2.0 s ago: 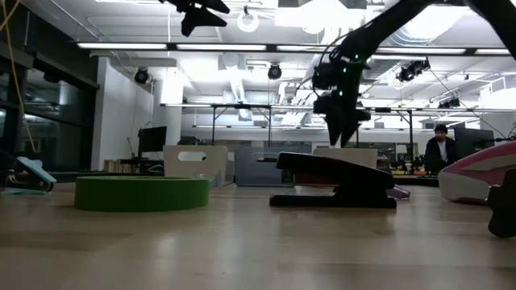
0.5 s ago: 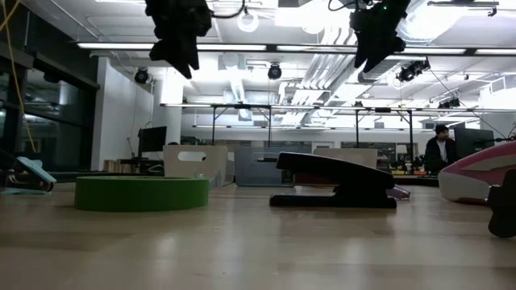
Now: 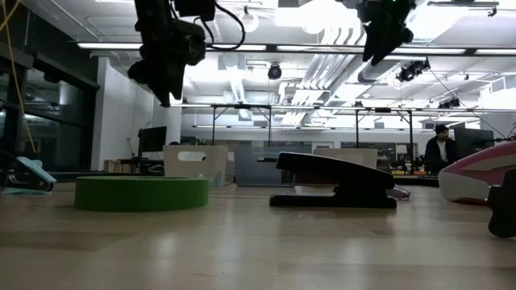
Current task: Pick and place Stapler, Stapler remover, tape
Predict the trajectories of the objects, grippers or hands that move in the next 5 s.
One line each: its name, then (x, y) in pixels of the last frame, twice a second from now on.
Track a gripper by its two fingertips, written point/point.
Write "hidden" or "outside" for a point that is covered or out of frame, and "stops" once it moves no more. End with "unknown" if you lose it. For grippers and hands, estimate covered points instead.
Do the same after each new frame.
green tape roll: (142, 193) (142, 193) (142, 193) (142, 193) (142, 193) (135, 193) (135, 188) (163, 169) (207, 123) (268, 60) (294, 21)
robot's left gripper: (167, 107)/(177, 101) (147, 126)/(166, 116) (137, 161)/(158, 154) (132, 184)/(148, 180) (134, 197)/(132, 199) (135, 197)/(133, 200) (134, 197)/(134, 198) (158, 181)/(158, 182) (209, 127)/(212, 127) (257, 71)/(261, 70) (282, 24)/(287, 22)
robot's right gripper: (366, 62)/(373, 65) (372, 49)/(380, 52) (376, 50)/(382, 54) (376, 49)/(381, 53) (376, 49)/(380, 53) (374, 48)/(378, 52) (374, 48)/(377, 52) (373, 47)/(376, 51) (373, 47)/(376, 51) (365, 36)/(365, 44) (355, 5)/(349, 18)

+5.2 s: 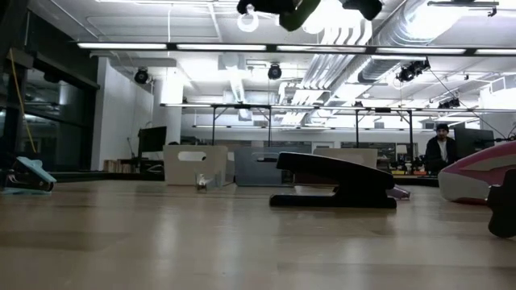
green tape roll: (300, 10) (301, 4) (302, 2) (305, 4) (310, 19) (316, 49) (321, 80) (327, 98) (333, 107) (340, 117) (347, 125)
robot's left gripper: (290, 14)/(294, 11) (293, 4)/(297, 2) (293, 4)/(297, 2) (294, 4)/(298, 2) (277, 13)/(287, 9) (250, 19)/(260, 18) (236, 22)/(245, 21) (233, 25)/(242, 25) stops
robot's right gripper: outside/(343, 7) outside outside outside outside/(310, 5) (321, 39)/(322, 43) (315, 86)/(318, 89) (305, 86)/(309, 90) (314, 86)/(318, 91) (320, 100)/(324, 106) (332, 116)/(336, 122)

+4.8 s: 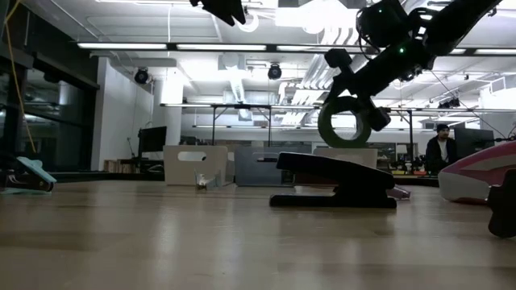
green tape roll: (344, 123) (352, 128) (341, 137) (339, 144) (339, 149) (341, 150) (348, 154) (352, 158) (352, 161) stops
white plastic bin: (344, 168) (344, 168) (344, 168) (344, 168) (344, 168) (348, 168) (357, 168) (363, 168) stops
robot's left gripper: (234, 26)/(244, 24) (233, 26)/(243, 25) (233, 26)/(244, 25) (233, 26)/(244, 25) (233, 26)/(243, 25) (233, 26)/(244, 24) (233, 26)/(243, 25) (233, 26)/(243, 25) (232, 27)/(242, 25) (225, 33)/(235, 32) (223, 35)/(234, 33)
robot's right gripper: (325, 106)/(329, 113) (332, 112)/(336, 118) (322, 123)/(325, 129) (321, 125)/(329, 138) (323, 134)/(330, 146) (325, 132)/(333, 140) (337, 140)/(346, 146) (330, 137)/(348, 149) (327, 127)/(345, 140) (340, 96)/(356, 110) (372, 101)/(388, 112)

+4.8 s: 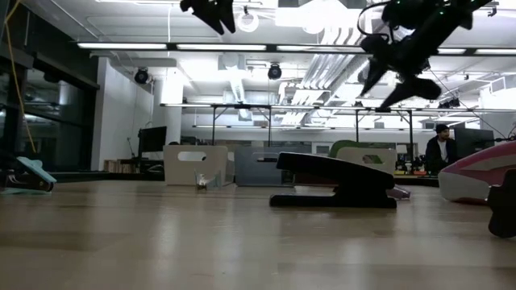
pink and white stapler: (497, 174) (497, 174) (497, 174) (497, 174) (497, 174) (497, 174) (497, 174) (497, 174) (497, 174) (493, 165) (483, 144)
robot's left gripper: (223, 35)/(233, 33) (224, 35)/(235, 33) (221, 48)/(232, 44) (225, 51)/(236, 46) (213, 52)/(224, 41) (203, 52)/(209, 35) (205, 48)/(208, 29) (205, 45)/(206, 25) (205, 43)/(206, 24) stops
robot's right gripper: (362, 96)/(378, 109) (371, 88)/(385, 98) (391, 82)/(404, 85) (407, 86)/(420, 89) (418, 90)/(434, 96) (449, 94)/(472, 101) (472, 102)/(499, 106) (486, 142)/(511, 139) (473, 181)/(507, 178) (491, 205)/outside (513, 204)/outside

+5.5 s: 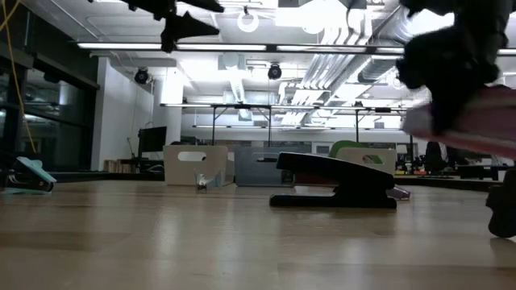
pink and white stapler: (472, 122) (390, 53) (340, 24) (306, 14) (285, 14) (265, 13) (266, 14) (260, 35) (250, 72) (250, 107) (251, 125)
robot's left gripper: (221, 33)/(225, 13) (253, 25)/(257, 2) (264, 34)/(269, 1) (285, 26)/outside (286, 25)/outside (284, 24)/outside (286, 19)/(290, 5) (285, 26)/(290, 13) (263, 79)/(270, 70) (257, 124)/(265, 117) (263, 140)/(272, 135)
robot's right gripper: (436, 135)/(446, 143) (351, 36)/(352, 50) (320, 5)/(318, 20) outside outside outside outside outside/(253, 5) (295, 15)/(299, 37) (340, 37)/(351, 49) (353, 50)/(365, 58)

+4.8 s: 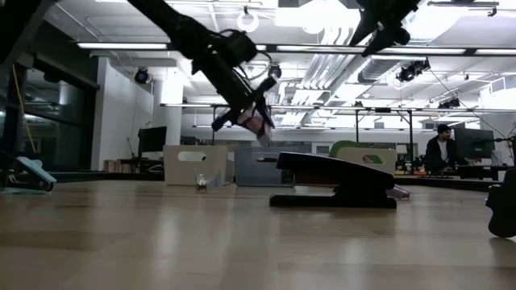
pink and white stapler: (254, 123) (247, 129) (241, 132) (244, 136) (243, 137) (250, 148) (257, 163) (262, 172) stops
robot's left gripper: (263, 135)/(272, 129) (251, 145)/(261, 142) (245, 147)/(256, 144) (245, 153)/(256, 151) (244, 153)/(255, 151) (247, 153)/(258, 150) (248, 154)/(263, 149) (249, 152)/(264, 147) (262, 122)/(273, 115) (278, 113)/(287, 102) (289, 112)/(291, 102)
robot's right gripper: (350, 46)/(361, 56) (356, 52)/(367, 59) (356, 52)/(367, 59) (358, 53)/(368, 60) (358, 54)/(368, 60) (359, 54)/(369, 61) (359, 54)/(369, 61) (360, 55)/(370, 61) (364, 56)/(372, 64) (369, 59)/(376, 66) (369, 58)/(376, 66)

